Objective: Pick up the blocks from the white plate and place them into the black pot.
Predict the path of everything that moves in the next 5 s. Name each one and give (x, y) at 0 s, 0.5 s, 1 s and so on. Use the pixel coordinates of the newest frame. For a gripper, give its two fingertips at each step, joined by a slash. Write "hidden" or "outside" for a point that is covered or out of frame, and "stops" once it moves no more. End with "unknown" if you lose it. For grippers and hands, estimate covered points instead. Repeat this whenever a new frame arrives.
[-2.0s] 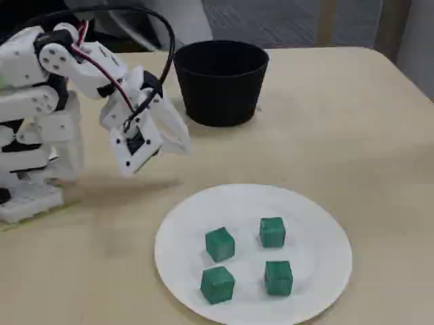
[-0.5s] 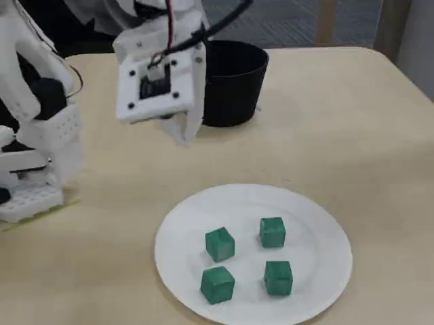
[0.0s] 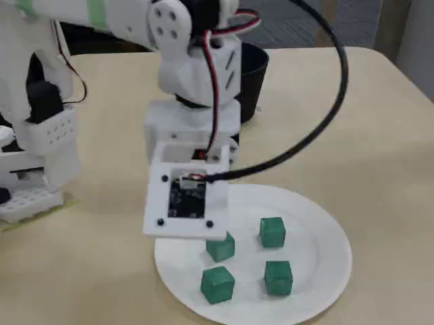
green cube: (279, 278) (279, 278) (279, 278) hidden hidden hidden hidden hidden hidden (227, 37) (237, 70)
gripper: (188, 215)/(189, 215) (221, 243)/(259, 246) (241, 255)/(310, 259) (252, 268)/(320, 273) (259, 280)/(320, 288) (272, 284)/(291, 287) (362, 167)/(384, 159) outside (209, 31)/(217, 21) (220, 40)/(227, 30) (224, 51)/(238, 33)

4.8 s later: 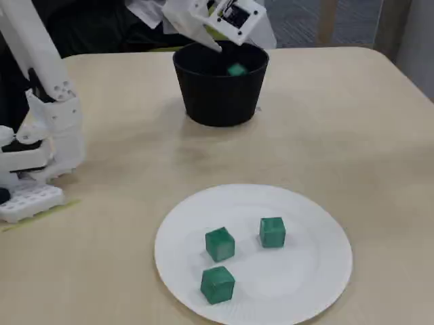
green cube: (218, 285) (218, 285) (218, 285) (218, 285) (218, 285) (218, 285) (218, 285) (217, 285) (215, 284) (294, 139) (307, 5)
gripper: (225, 48)/(246, 22) (245, 30)/(245, 30) (218, 135)/(218, 135) (214, 177)/(214, 177) (212, 242)/(221, 251) (196, 247)/(244, 296) (187, 257)/(230, 303) (185, 260)/(223, 298) (201, 274)/(216, 287) (300, 238)/(321, 239) (296, 12)/outside

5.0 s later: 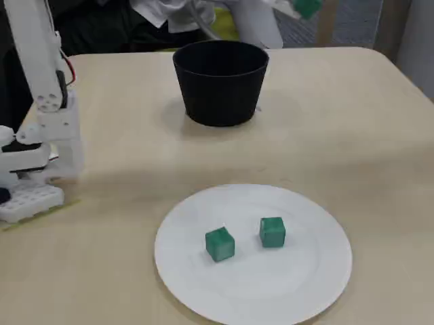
green cube: (307, 5) (251, 25) (218, 37) hidden hidden hidden hidden hidden hidden hidden hidden
green cube: (273, 232) (273, 232) (273, 232) (273, 232) (273, 232) (273, 232) (273, 232) (273, 232) hidden hidden (264, 16)
gripper: (296, 12)/outside (205, 23)/(214, 14) (225, 43)/(235, 31) (237, 51)/(239, 49) (249, 141)/(249, 141) (252, 198)/(252, 198) (276, 214)/(276, 214) (254, 224)/(301, 217) (243, 230)/(291, 230) (256, 231)/(272, 231) (327, 57)/(344, 44)

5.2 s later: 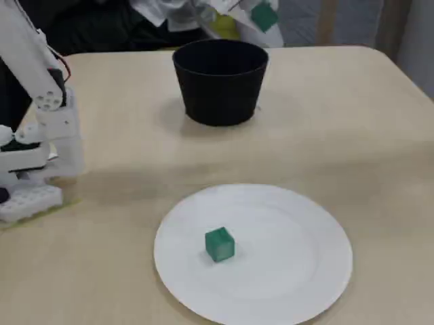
green cube: (264, 16) (219, 15) hidden hidden hidden hidden hidden hidden hidden hidden hidden
green cube: (220, 244) (220, 244) (220, 244) (220, 244) (220, 244) (220, 244) (220, 244) (220, 244) (220, 244) (227, 245) (279, 147)
gripper: (262, 26)/(275, 15) (216, 19)/(224, 9) (233, 37)/(242, 26) (232, 47)/(233, 46) (236, 111)/(236, 111) (190, 173)/(190, 173) (189, 207)/(189, 207) (198, 224)/(219, 247) (213, 236)/(242, 261) (221, 245)/(232, 254) (303, 196)/(320, 193)

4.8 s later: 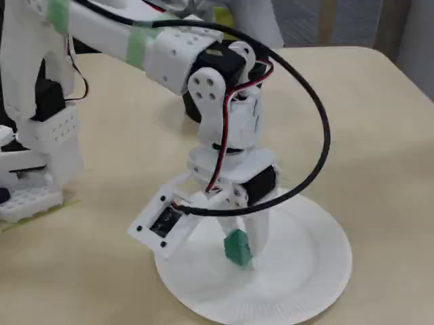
green cube: (239, 247) (324, 32) hidden hidden hidden hidden hidden hidden hidden hidden hidden
gripper: (236, 246)/(248, 254) (323, 45)/(336, 31) (202, 11)/outside (214, 29)/(219, 17) (221, 32)/(232, 5) (241, 47)/(241, 47) (217, 105)/(217, 105) (199, 144)/(199, 144) (199, 149)/(199, 149) stops

